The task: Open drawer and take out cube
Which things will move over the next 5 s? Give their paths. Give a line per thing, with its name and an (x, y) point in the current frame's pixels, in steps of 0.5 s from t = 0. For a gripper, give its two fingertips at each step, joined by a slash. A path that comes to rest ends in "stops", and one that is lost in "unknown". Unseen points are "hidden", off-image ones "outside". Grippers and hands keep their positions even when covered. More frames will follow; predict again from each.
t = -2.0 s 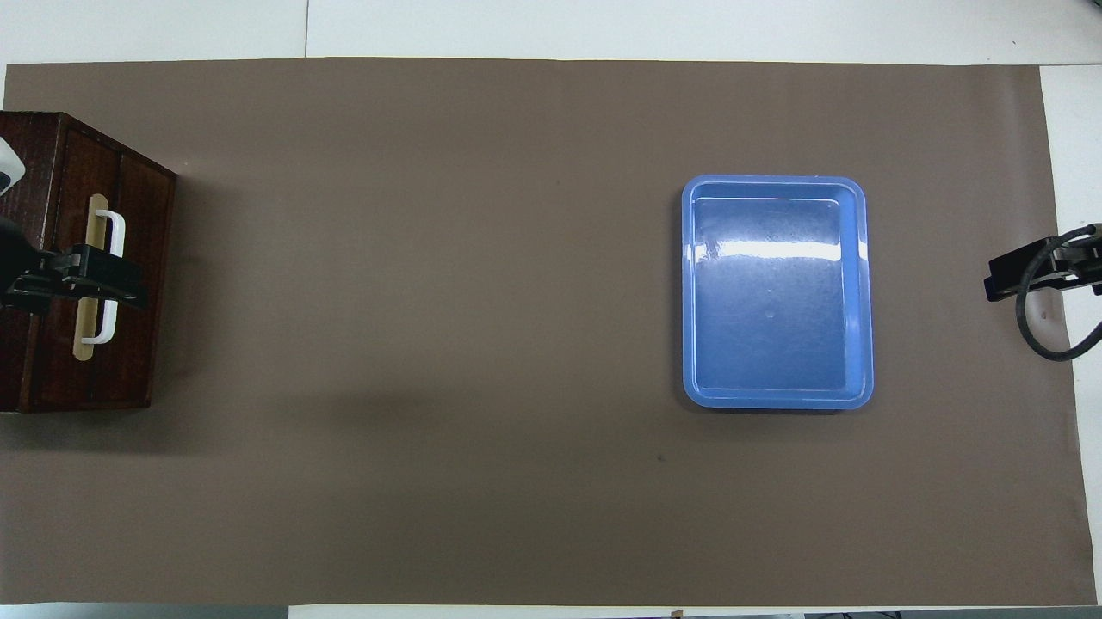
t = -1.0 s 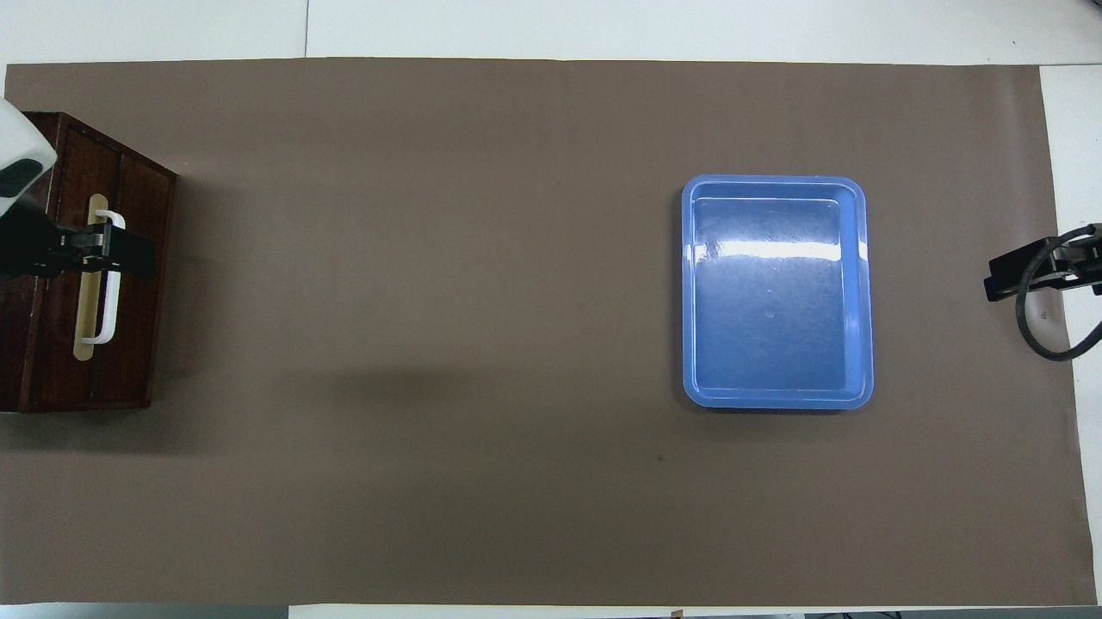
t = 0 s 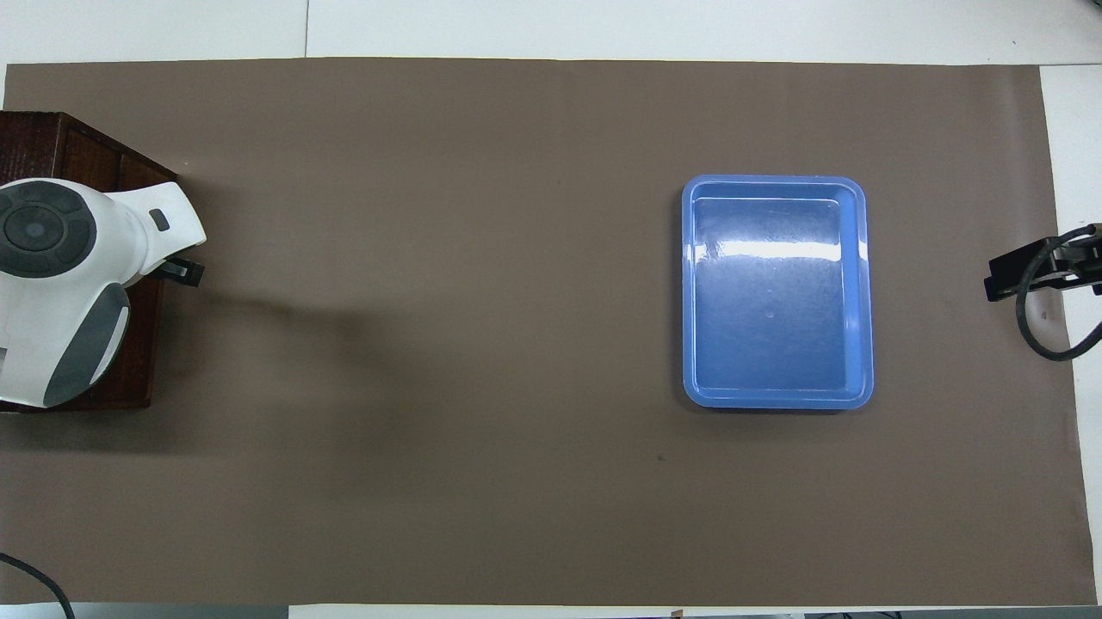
wooden drawer with white handle: (72, 272) (72, 272) (90, 273) (118, 275) (136, 275) stops
yellow cube: hidden hidden hidden hidden hidden (153, 306) (153, 306) (153, 306) (152, 304) (132, 289) (239, 272)
robot's left gripper: (174, 266)/(95, 242) (175, 276)/(99, 254) (199, 269)/(125, 246) (304, 272)/(233, 258) (323, 271)/(253, 262) (285, 211)/(204, 213) (154, 212)/(75, 237) (173, 266)/(99, 291) (168, 276)/(116, 294) (137, 259)/(92, 276) (258, 234)/(224, 275)
robot's right gripper: (1093, 283)/(994, 289) (1093, 283)/(994, 289) (1093, 283)/(994, 289) (1093, 283)/(994, 289) (1093, 283)/(994, 289) (1093, 283)/(994, 289) (1079, 285)/(982, 290) (1026, 315)/(933, 301) (954, 355)/(870, 318) (788, 384)/(730, 323) (595, 369)/(572, 298)

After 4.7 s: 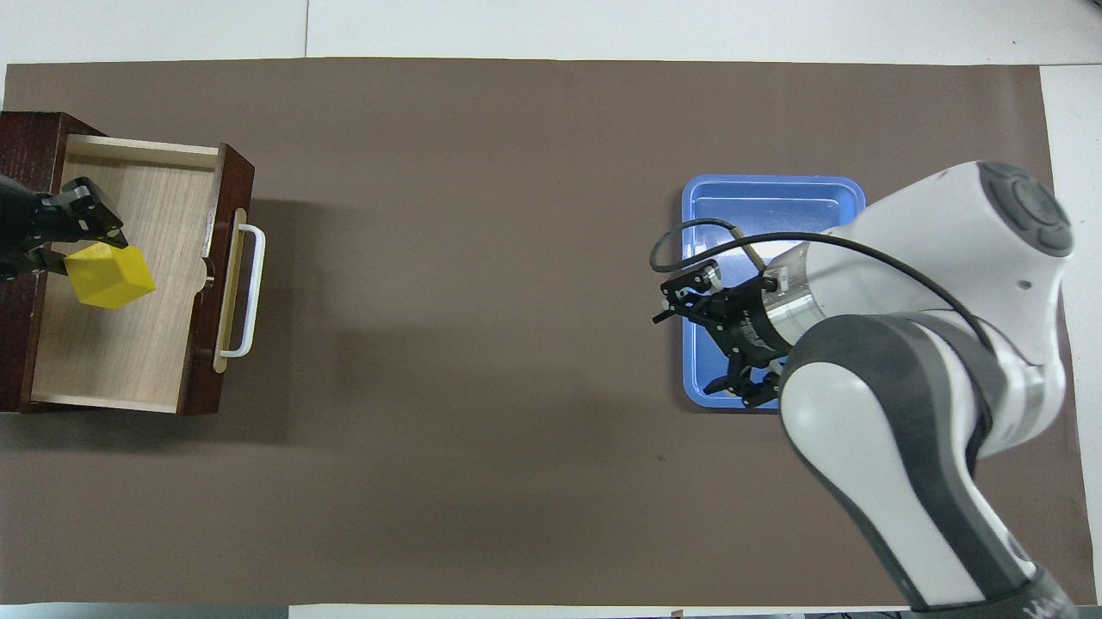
yellow cube: (108, 275) (334, 270) (452, 314) (504, 340) (515, 343) (516, 343) (520, 326) (545, 309) (580, 298) (615, 287) (650, 276)
robot's left gripper: (116, 237)/(69, 262) (340, 233)/(323, 282) (434, 286)/(435, 332) (482, 315)/(486, 359) (492, 321)/(496, 364) (489, 318)/(493, 361) (477, 301)/(482, 361) (312, 240)/(302, 310) (255, 231)/(236, 296) stops
robot's right gripper: (704, 383)/(657, 319) (560, 367)/(549, 295) (543, 377)/(532, 306) (539, 375)/(528, 304) (525, 379)/(515, 307) (515, 363)/(511, 321) (514, 353)/(511, 311) (604, 282)/(606, 238) (706, 248)/(707, 210) (713, 257)/(712, 222) (718, 267)/(714, 232)

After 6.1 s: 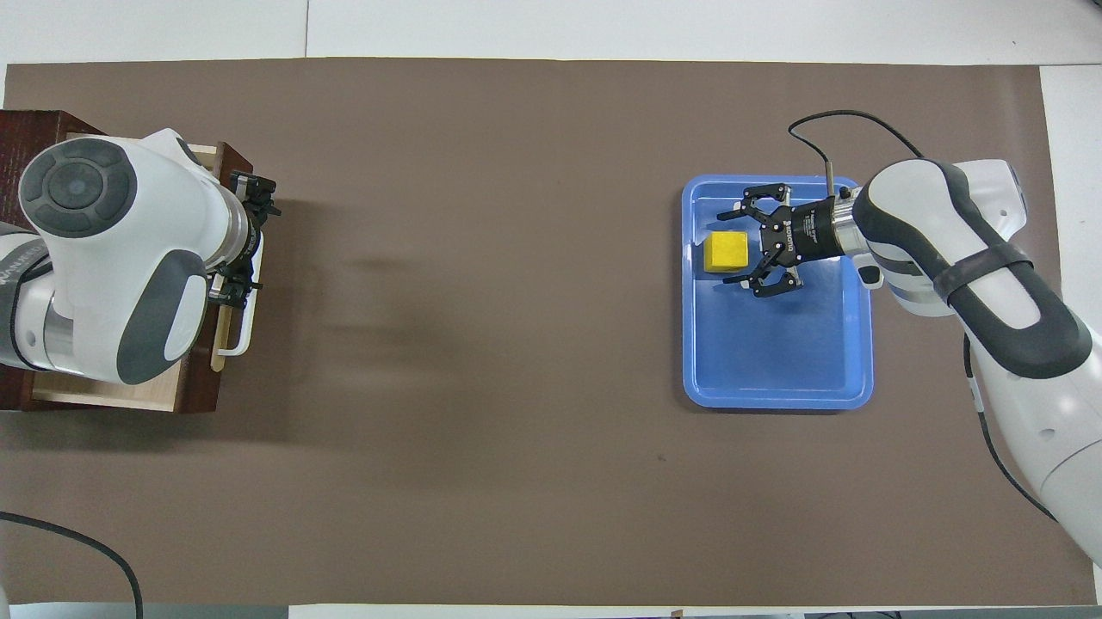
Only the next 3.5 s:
wooden drawer with white handle: (140, 275) (138, 275) (90, 272) (74, 272) stops
robot's left gripper: (269, 211)/(253, 279) (245, 210)/(227, 277) (136, 202)/(112, 269) (112, 209)/(86, 275) (112, 212)/(83, 277) (153, 232)/(102, 292) (167, 287)/(81, 324) (197, 280)/(110, 299)
robot's right gripper: (722, 279)/(716, 221) (742, 254)/(736, 185) (853, 290)/(806, 217) (997, 305)/(905, 288) (1054, 277)/(957, 289) (1039, 278)/(947, 288) (1067, 290)/(972, 300) (1063, 295)/(968, 305)

